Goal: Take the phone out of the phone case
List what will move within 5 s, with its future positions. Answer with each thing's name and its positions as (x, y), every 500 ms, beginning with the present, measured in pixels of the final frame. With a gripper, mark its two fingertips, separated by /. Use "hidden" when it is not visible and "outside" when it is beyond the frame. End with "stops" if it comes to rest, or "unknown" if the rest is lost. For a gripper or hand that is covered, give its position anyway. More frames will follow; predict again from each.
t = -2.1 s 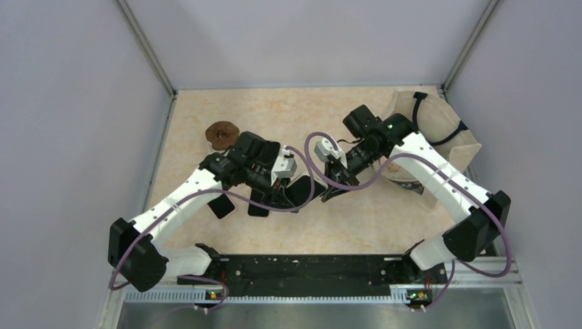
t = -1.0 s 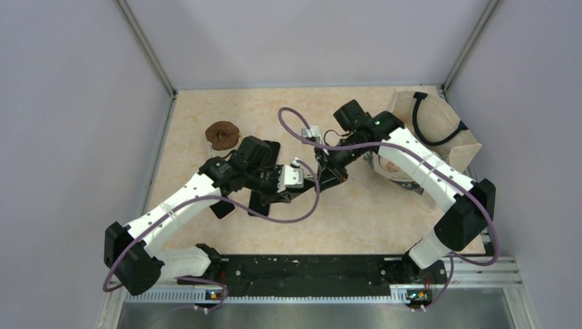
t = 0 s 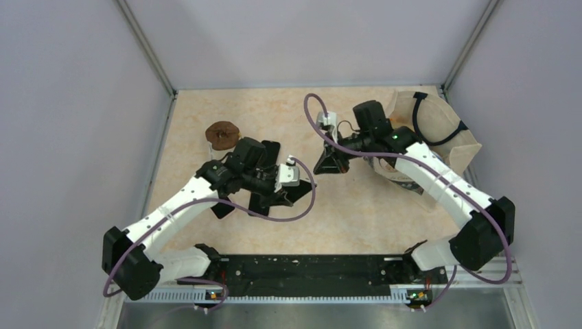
black phone: (294, 192) (291, 185) (292, 179) (292, 178) (291, 177) (290, 177) (290, 178) stops
clear phone case: (294, 192) (291, 185) (292, 179) (292, 178) (291, 177) (290, 177) (290, 178) stops
robot's right gripper: (314, 172)/(314, 170) (327, 182)/(325, 168) (325, 185)/(320, 171) (317, 182)/(313, 169) (314, 177)/(311, 166) (310, 174)/(309, 164) (307, 174)/(307, 165) (306, 173)/(307, 165) (301, 175)/(302, 167) (299, 179)/(298, 172) (297, 180)/(296, 179)

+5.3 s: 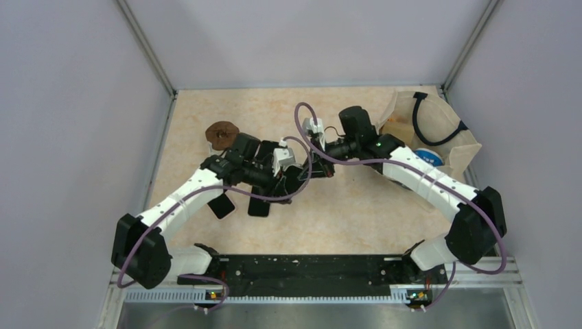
black phone: (290, 183) (295, 185) (298, 182) (298, 182) (300, 184) (304, 183) (304, 181) (303, 173) (308, 166) (318, 166) (321, 172)
clear phone case: (290, 183) (295, 185) (298, 182) (298, 182) (300, 184) (303, 184) (299, 188) (292, 191) (291, 184) (290, 176) (289, 174)
robot's left gripper: (290, 196)/(292, 201) (297, 162)/(299, 180) (299, 158)/(303, 170) (304, 162)/(305, 165) (305, 165)/(306, 167) (306, 165)/(307, 165) (307, 164)/(308, 162) (300, 166)/(301, 165) (292, 157)/(292, 157) (293, 161)/(293, 161) (285, 161)/(290, 161)
robot's right gripper: (298, 177)/(297, 176) (306, 180)/(306, 178) (307, 178)/(307, 176) (306, 174)/(306, 173) (308, 176)/(308, 175) (311, 177)/(311, 175) (313, 180)/(313, 178) (308, 172)/(308, 171) (321, 156)/(321, 154) (330, 157)/(330, 156) (330, 166)/(331, 165)

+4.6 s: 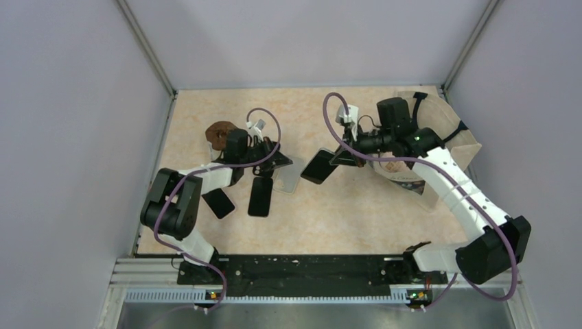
black phone: (320, 166) (321, 172) (323, 176) (324, 179) (318, 190) (304, 200) (287, 198) stops
clear phone case: (290, 175) (289, 174) (289, 173) (294, 167) (299, 159) (297, 156) stops
robot's left gripper: (292, 161)/(292, 161) (286, 158)/(292, 159) (294, 163)/(301, 165) (295, 150)/(302, 152) (288, 143)/(302, 148) (287, 135)/(301, 142) (240, 133)/(258, 143) (221, 141)/(241, 153) stops
robot's right gripper: (330, 160)/(331, 159) (330, 166)/(330, 165) (333, 169)/(333, 168) (333, 172)/(334, 171) (325, 181)/(325, 180) (310, 192)/(310, 191) (292, 187)/(292, 187) (289, 187)/(289, 186) (297, 188)/(297, 188) (298, 190)/(300, 188) (292, 185)/(295, 180)

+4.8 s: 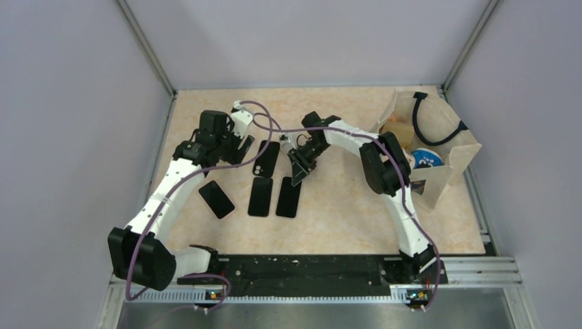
robot's left gripper: (222, 143)/(241, 155) (218, 142)/(238, 154) (217, 144)/(237, 155) (215, 144)/(236, 156) (196, 142)/(221, 153) (193, 150)/(217, 164) (208, 168)/(219, 193) (222, 188)/(210, 211) (227, 190)/(212, 210) stops
robot's right gripper: (293, 186)/(296, 182) (294, 181)/(299, 173) (297, 174)/(303, 165) (300, 170)/(306, 160) (296, 174)/(302, 165) (288, 178)/(293, 169) (284, 178)/(290, 168) (303, 164)/(312, 150) (309, 177)/(318, 164) stops

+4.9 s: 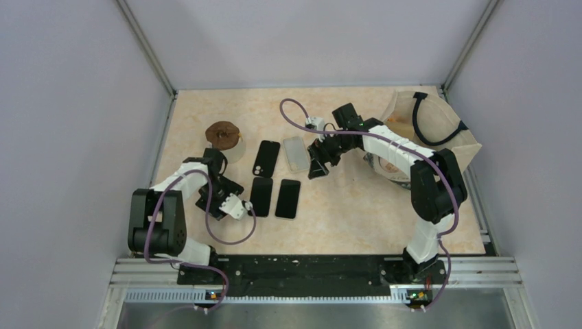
black phone in pink case: (216, 199) (216, 199) (227, 197) (237, 195) (247, 190) (253, 188) (254, 189) (254, 192) (255, 190) (261, 184) (270, 185)
robot's left gripper: (226, 193)/(211, 210) (226, 193)/(212, 210) (239, 188)/(230, 208) (245, 183)/(243, 205) (246, 176)/(251, 197) (244, 175)/(252, 194) (243, 174)/(252, 193) (247, 183)/(247, 183) (237, 178)/(240, 185) (240, 167)/(245, 182) (255, 167)/(259, 187)
robot's right gripper: (309, 177)/(318, 164) (310, 177)/(318, 165) (309, 174)/(318, 163) (291, 176)/(297, 165) (272, 184)/(280, 176) (261, 187)/(269, 180) (253, 187)/(259, 182) (258, 187)/(258, 186) (260, 184)/(260, 183) (263, 175)/(263, 174) (273, 176)/(273, 174)

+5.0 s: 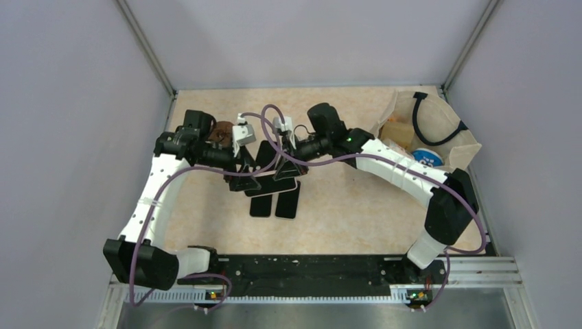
black phone in pink case: (271, 185) (277, 171) (282, 165) (283, 165) (281, 171) (280, 173) (285, 173) (291, 174) stops
robot's left gripper: (257, 166)/(261, 186) (267, 168)/(271, 187) (273, 157)/(277, 169) (278, 163)/(278, 165) (273, 169)/(274, 172) (277, 170)/(278, 173) (280, 170)/(280, 173) (280, 155)/(284, 172) (284, 155)/(287, 164) stops
robot's right gripper: (273, 176)/(273, 174) (280, 167)/(280, 165) (289, 157)/(289, 155) (291, 162)/(292, 152) (300, 175)/(300, 152) (297, 181)/(295, 165) (294, 179)/(293, 177) (302, 179)/(302, 177) stops

